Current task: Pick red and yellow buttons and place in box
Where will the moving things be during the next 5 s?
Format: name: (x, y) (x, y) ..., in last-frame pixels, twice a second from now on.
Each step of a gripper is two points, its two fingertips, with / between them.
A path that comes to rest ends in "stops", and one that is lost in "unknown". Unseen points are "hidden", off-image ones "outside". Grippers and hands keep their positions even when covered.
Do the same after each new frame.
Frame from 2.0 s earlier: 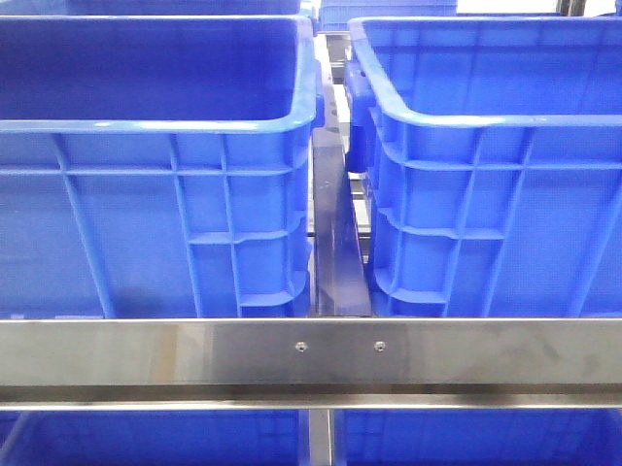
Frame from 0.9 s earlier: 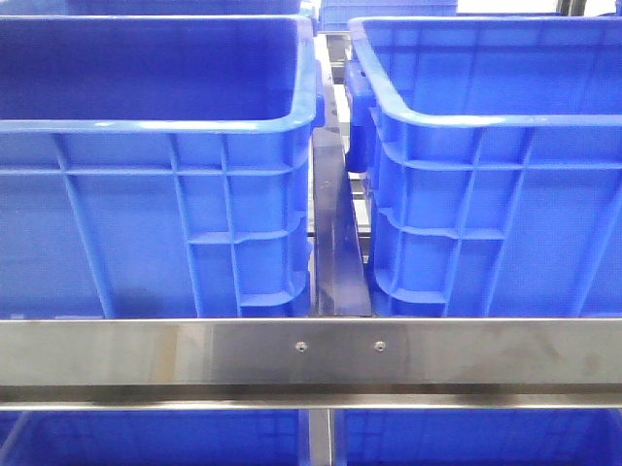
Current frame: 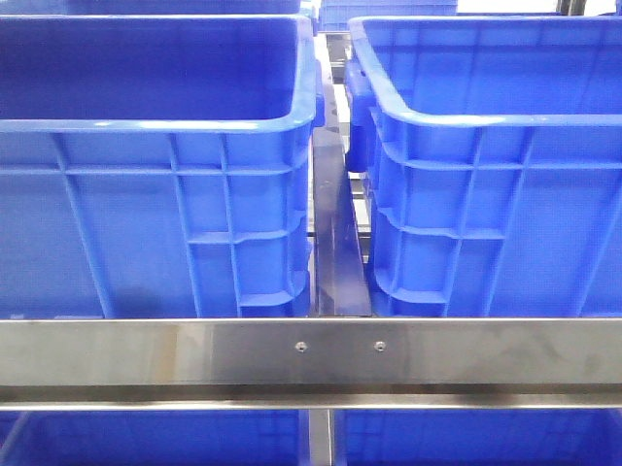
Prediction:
left gripper: outside outside (0, 76)/(48, 70) (108, 125)/(173, 123) (132, 169)/(198, 165) (145, 184)/(190, 179) (150, 166)/(176, 160) (142, 130)/(173, 124) outside outside outside

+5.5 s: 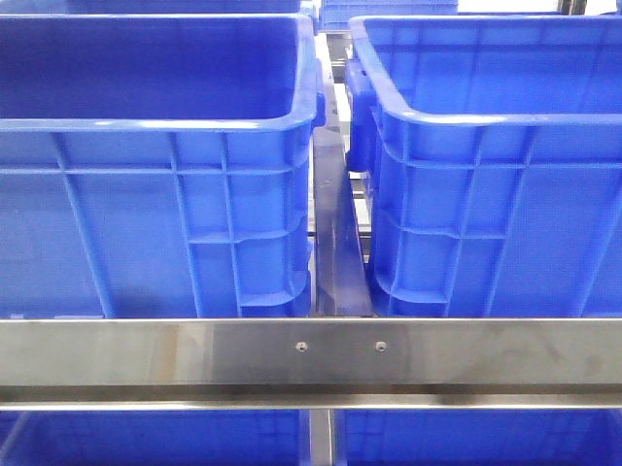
red push button: hidden hidden hidden hidden hidden hidden (489, 3) (548, 14) (546, 68) (507, 109) hidden
right gripper: outside outside outside outside outside outside outside outside (531, 29)/(536, 19) (489, 85)/(496, 74) (478, 109)/(487, 98)

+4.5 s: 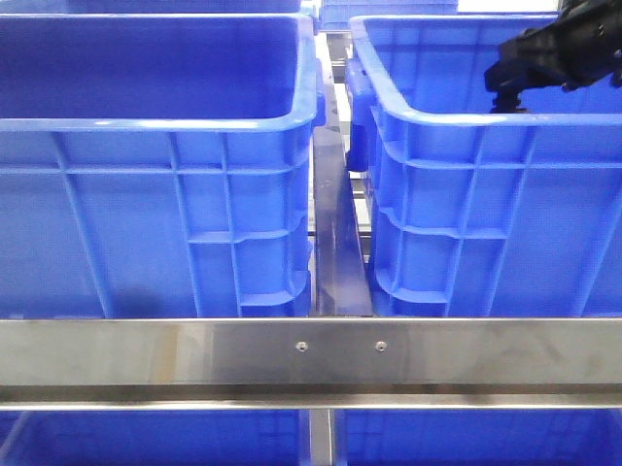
red push button: (507, 109) hidden hidden (507, 132) stops
right gripper: (489, 85)/(496, 74) (478, 109)/(487, 98) (476, 105)/(486, 94) (483, 79)/(493, 66) (496, 47)/(504, 34) outside outside outside outside outside outside

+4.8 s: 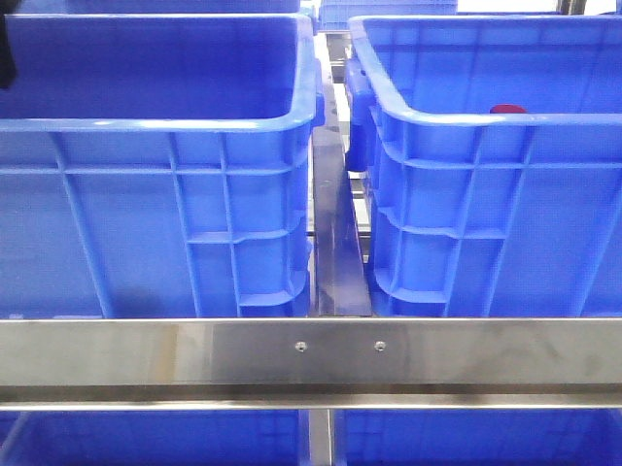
left gripper: (0, 89)/(8, 87) (0, 149)/(21, 147) (0, 184)/(19, 181) (0, 153)/(16, 149) outside outside outside outside outside outside outside

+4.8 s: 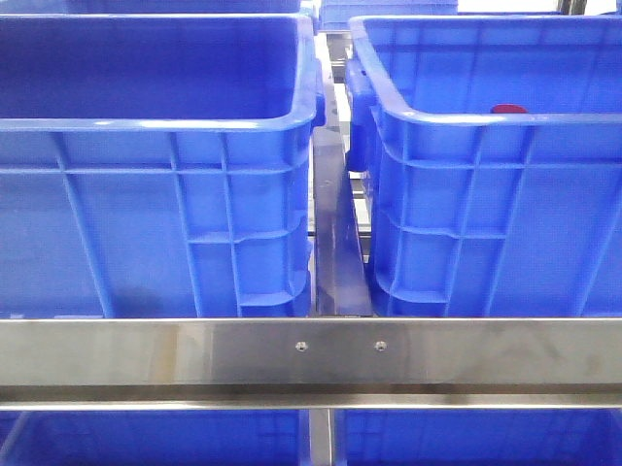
yellow push button: hidden hidden hidden hidden (483, 4) hidden (611, 80) (596, 107) hidden hidden (594, 130)
right gripper: outside outside outside outside outside outside (602, 46)/(608, 35) (577, 90)/(584, 78) (566, 111)/(573, 101) (569, 106)/(578, 94) (605, 29)/(613, 20)

